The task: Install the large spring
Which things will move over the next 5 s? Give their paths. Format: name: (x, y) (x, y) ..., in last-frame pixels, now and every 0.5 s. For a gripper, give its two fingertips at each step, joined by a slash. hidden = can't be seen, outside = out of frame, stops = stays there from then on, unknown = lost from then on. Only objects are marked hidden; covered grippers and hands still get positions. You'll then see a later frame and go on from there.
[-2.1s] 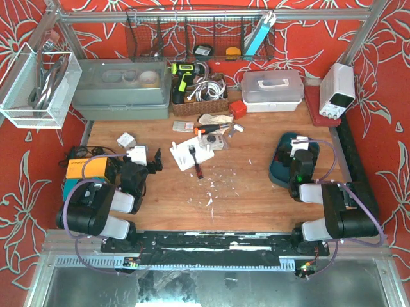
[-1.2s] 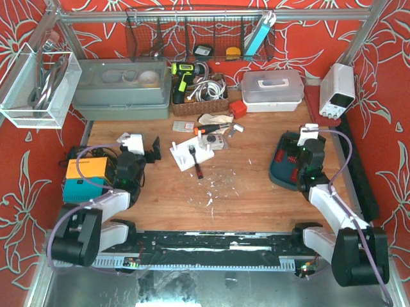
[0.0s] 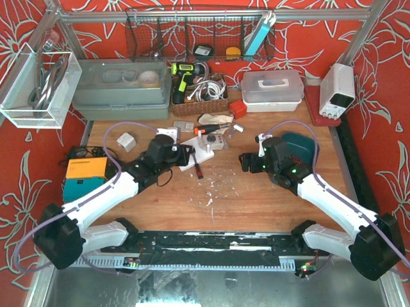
ratchet wrench with red and black handle: (196, 162) hidden hidden (196, 162) (196, 162) (196, 162) hidden (179, 133) hidden hidden (149, 155)
robot's left gripper: (184, 147)/(191, 147) (192, 163)/(201, 163) (192, 167)/(202, 168) (195, 169)/(204, 170) (195, 170)/(204, 171) (194, 171)/(199, 171) (193, 161)/(199, 162) (159, 143)/(164, 142) (149, 161)/(153, 159) (144, 159)/(157, 154) (171, 142)/(193, 141)
robot's right gripper: (240, 157)/(261, 154) (246, 157)/(268, 155) (246, 157)/(268, 155) (245, 157)/(268, 155) (246, 157)/(268, 155) (247, 157)/(269, 155) (248, 156)/(270, 155) (249, 156)/(271, 154) (249, 156)/(271, 155) (248, 156)/(271, 154) (236, 152)/(248, 149)

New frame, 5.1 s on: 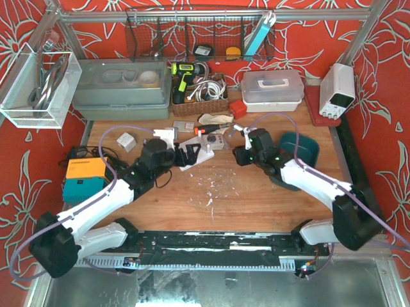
metal part in clear plastic bag: (214, 142) (214, 142) (214, 142) (222, 140) (236, 138) stops
robot's left gripper: (178, 144)/(199, 145) (181, 157)/(201, 164) (178, 154)/(199, 161) (176, 154)/(198, 160) (176, 154)/(197, 161) (177, 154)/(199, 161) (183, 153)/(203, 162) stops
robot's right gripper: (233, 151)/(244, 149) (221, 150)/(229, 146) (222, 151)/(225, 149) (227, 143)/(228, 142) (248, 135)/(249, 135) (245, 141)/(254, 139) (253, 137)/(268, 138) (284, 153)/(294, 156) (283, 151)/(290, 153) (278, 155)/(286, 157) (276, 159)/(284, 162)

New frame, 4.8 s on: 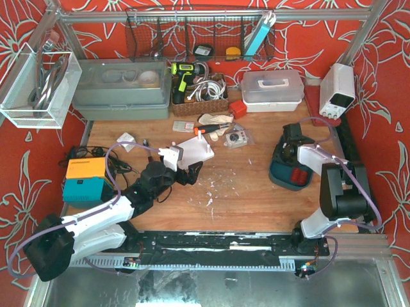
red coil spring: hidden hidden hidden (275, 136) (232, 149) (215, 165) (209, 166) (206, 166) (198, 160) hidden hidden
robot's left gripper: (182, 154)/(202, 163) (182, 154)/(202, 163) (181, 154)/(202, 163) (178, 154)/(199, 160) (190, 162)/(203, 165) (201, 154)/(210, 155) (208, 163)/(215, 162) (208, 164)/(212, 164) (195, 154)/(200, 155) (164, 143)/(171, 142) (165, 138)/(172, 137)
robot's right gripper: (277, 158)/(285, 160) (276, 158)/(283, 160) (279, 153)/(286, 155) (270, 142)/(278, 142) (229, 156)/(236, 152) (212, 171)/(218, 165) (209, 173)/(214, 166) (208, 174)/(213, 167) (208, 168)/(228, 151) (225, 163)/(248, 150) (226, 164)/(249, 152)

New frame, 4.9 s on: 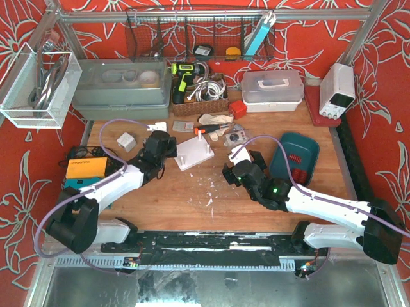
robot's left gripper: (164, 139)/(171, 138) (168, 137)/(175, 137) (170, 135)/(177, 135) (171, 134)/(178, 134) (173, 131)/(180, 131) (172, 132)/(178, 132) (171, 137)/(177, 138) (165, 138)/(181, 138) (176, 148)/(197, 151) (180, 156)/(201, 164) (178, 152)/(200, 161)
robot's right gripper: (226, 164)/(249, 152) (226, 164)/(249, 152) (226, 165)/(249, 152) (226, 166)/(248, 153) (227, 166)/(249, 153) (227, 166)/(249, 153) (227, 166)/(249, 153) (227, 166)/(249, 154) (257, 149)/(282, 153) (299, 152)/(307, 162) (288, 157)/(292, 165)

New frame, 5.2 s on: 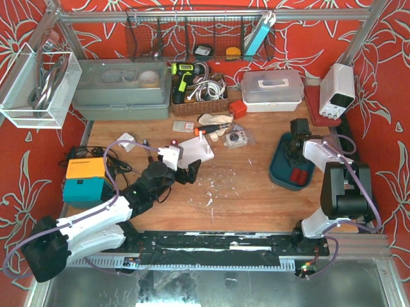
red coil spring: hidden hidden hidden hidden hidden hidden hidden (256, 145) (235, 158) (223, 166) (218, 168)
robot's left gripper: (178, 152)/(200, 161) (179, 152)/(200, 161) (179, 153)/(200, 161) (179, 153)/(200, 161) (178, 153)/(200, 161) (178, 153)/(200, 162) (179, 153)/(201, 162) (180, 153)/(202, 160) (198, 153)/(209, 158) (212, 159)/(221, 163) (216, 163)/(224, 167)
robot's right gripper: (288, 151)/(292, 162) (291, 153)/(294, 164) (293, 153)/(295, 160) (297, 151)/(301, 162) (297, 152)/(300, 160) (297, 152)/(300, 158) (283, 132)/(290, 136) (250, 148)/(257, 147) (225, 164)/(231, 158) (218, 169)/(223, 163) (216, 172)/(221, 165)

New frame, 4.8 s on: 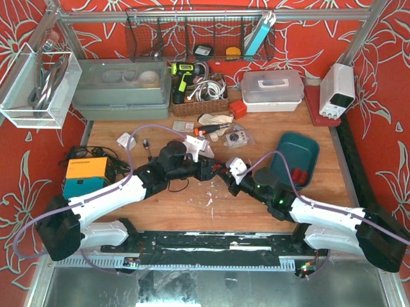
red coil spring: (218, 168) (218, 169) (216, 162) (199, 139) hidden hidden hidden hidden (201, 136) stops
robot's left gripper: (216, 162)/(224, 166) (217, 165)/(222, 167) (214, 157)/(219, 160) (195, 135)/(202, 136) (193, 125)/(200, 126) (197, 125)/(204, 126) (198, 128)/(204, 130) (194, 129)/(207, 132) (183, 130)/(205, 132) (188, 155)/(208, 163) (189, 156)/(208, 165)
robot's right gripper: (216, 171)/(221, 165) (216, 172)/(221, 166) (216, 172)/(233, 156) (232, 162)/(256, 151) (236, 163)/(260, 154) (237, 163)/(261, 154) (238, 162)/(262, 154) (238, 162)/(263, 154) (247, 154)/(272, 151) (274, 146)/(294, 153) (295, 165)/(304, 170)

